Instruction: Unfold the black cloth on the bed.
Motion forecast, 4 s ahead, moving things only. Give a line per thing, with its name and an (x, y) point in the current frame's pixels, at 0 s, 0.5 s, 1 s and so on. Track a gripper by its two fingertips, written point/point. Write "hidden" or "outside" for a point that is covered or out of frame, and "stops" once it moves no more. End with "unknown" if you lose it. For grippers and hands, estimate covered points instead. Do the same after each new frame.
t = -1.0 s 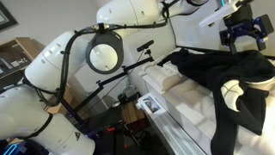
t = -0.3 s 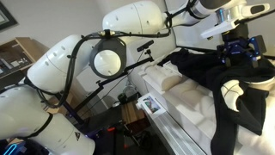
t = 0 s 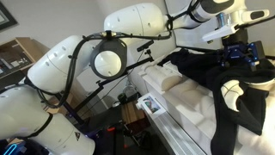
black cloth: (232, 85) (232, 85) (235, 83) (236, 82) (237, 81) (237, 81) (238, 86) (237, 91) (237, 96)
gripper: (253, 73)/(229, 72) (251, 75)/(239, 76) (255, 46)/(253, 47) (266, 40)/(263, 41) outside outside outside outside (269, 40)/(234, 42)

